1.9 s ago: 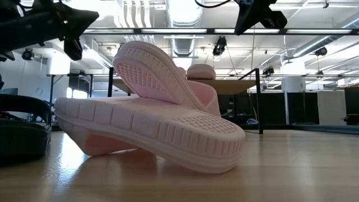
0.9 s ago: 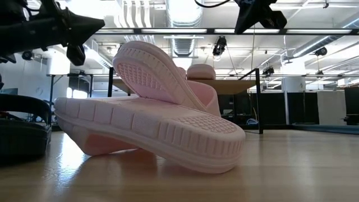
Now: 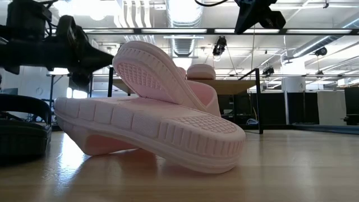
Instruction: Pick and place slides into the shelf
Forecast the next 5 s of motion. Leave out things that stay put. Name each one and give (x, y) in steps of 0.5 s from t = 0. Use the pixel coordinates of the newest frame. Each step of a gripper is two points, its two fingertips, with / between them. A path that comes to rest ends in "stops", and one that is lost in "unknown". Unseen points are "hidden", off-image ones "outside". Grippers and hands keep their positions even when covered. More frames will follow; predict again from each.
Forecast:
robot's left gripper: (116, 60)/(116, 60) (116, 93)/(116, 93) (107, 114)/(107, 114) (105, 46)/(105, 46) (84, 7)/(84, 7) (82, 3)/(82, 3) (84, 2)/(84, 2) outside (93, 14)/(93, 14) outside outside
robot's right gripper: (237, 34)/(237, 34) (237, 34)/(237, 34) (240, 35)/(240, 35) (242, 36)/(242, 36) (242, 36)/(242, 36) (242, 36)/(242, 36) (242, 35)/(242, 35) (238, 32)/(238, 32) (241, 25)/(241, 26) (227, 23)/(227, 23) (224, 9)/(224, 9)

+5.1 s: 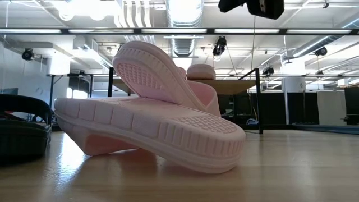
pink slide sandal: (171, 86) (171, 86) (171, 86) (173, 87) (180, 89) (196, 114) (202, 123) stops
robot's left gripper: outside outside outside outside outside outside outside outside (56, 16)/(56, 16) (50, 28)/(50, 28) outside
robot's right gripper: (223, 9)/(223, 10) (254, 44)/(254, 44) (212, 57)/(225, 58) (194, 81)/(207, 80) (202, 96)/(213, 92) (205, 101)/(207, 99) (219, 93)/(219, 93) (184, 54)/(184, 54) (176, 42)/(187, 52) (186, 25)/(201, 40) (189, 28)/(204, 43)

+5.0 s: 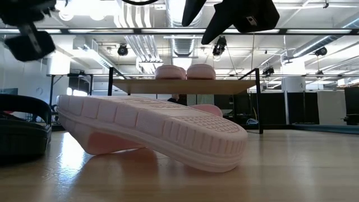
pink slide sandal: (152, 131) (159, 132) (165, 132) (202, 105) (246, 70) (266, 65) (273, 76) (271, 110) (270, 121) (270, 123) (270, 118)
robot's left gripper: outside (72, 80)/(72, 80) (85, 123)/(85, 123) (103, 83)/(103, 83) (139, 11)/(139, 11) outside (226, 5)/(226, 5) (226, 22)/(226, 22) (166, 72)/(166, 72) (122, 70)/(122, 70) (78, 62)/(78, 62)
robot's right gripper: (189, 28)/(204, 43) (193, 27)/(208, 42) (195, 26)/(210, 41) (216, 33)/(232, 49) (242, 29)/(256, 47) (268, 51)/(278, 61) (309, 50)/(319, 49) (302, 2)/(312, 12) (301, 25)/(310, 33) (269, 3)/(266, 12) (271, 82)/(253, 65)

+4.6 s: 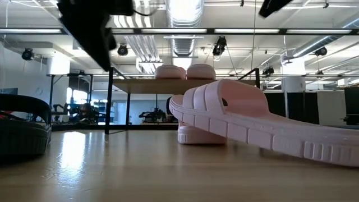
pink slide sandal: (270, 123) (270, 117) (270, 111) (275, 101) (303, 70) (262, 115) (259, 118) (256, 124) stops
robot's left gripper: (108, 69)/(108, 69) (76, 60)/(76, 60) (71, 71)/(71, 71) (71, 72)/(71, 72) (78, 68)/(78, 68) (82, 63)/(82, 63) (82, 63)/(82, 63) (86, 58)/(86, 58) (91, 64)/(91, 64) (125, 87)/(125, 87) (136, 105)/(136, 105)
robot's right gripper: (271, 12)/(262, 17) (267, 88)/(250, 70) (229, 102)/(226, 89) (233, 93)/(233, 92) (275, 76)/(275, 76) (251, 111)/(251, 111) (246, 117)/(247, 113) (245, 103)/(248, 98) (302, 100)/(306, 99) (301, 123)/(301, 124) (277, 102)/(277, 102)

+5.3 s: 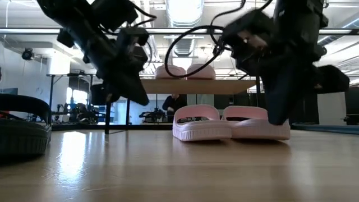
pink slide sandal: (256, 124) (248, 123) (243, 123) stops
black slide sandal: (18, 127) (18, 127) (18, 127) (18, 127) (18, 127) (18, 127) (18, 127) (18, 127) (18, 127) (18, 127) (37, 130)
robot's left gripper: (147, 104)/(147, 104) (155, 120)/(155, 120) (169, 120)/(169, 120) (183, 125)/(183, 125) (173, 105)/(173, 105) (124, 84)/(124, 84) (59, 72)/(59, 72) outside outside outside outside
robot's right gripper: (274, 124)/(274, 124) (268, 131)/(268, 131) (259, 100)/(259, 100) (224, 109)/(224, 109) (212, 133)/(212, 133) (202, 123)/(202, 123) (181, 94)/(181, 94) (174, 81)/(174, 81) stops

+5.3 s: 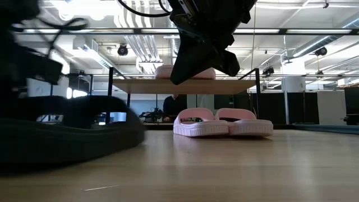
black slide sandal: (65, 134) (79, 135) (93, 135) (112, 134) (137, 131) (163, 128) stops
black slide sandal: (25, 126) (35, 126) (44, 127) (58, 127) (80, 127) (102, 127) (103, 126) (105, 126) (107, 126) (108, 125) (110, 125)
robot's left gripper: (1, 143)/(1, 143) (32, 131)/(32, 131) outside outside outside (74, 151)/(74, 151) (51, 130)/(51, 130) (28, 68)/(28, 68) (25, 95)/(25, 95) (22, 120)/(22, 120) (73, 141)/(73, 141)
robot's right gripper: (174, 82)/(174, 82) (181, 80)/(181, 80) (196, 92)/(196, 92) (170, 121)/(170, 121) (158, 119)/(159, 119) (158, 114)/(158, 114) (164, 97)/(164, 97) (192, 100)/(192, 101) (160, 131)/(160, 131) (169, 134)/(169, 134) (152, 111)/(152, 111)

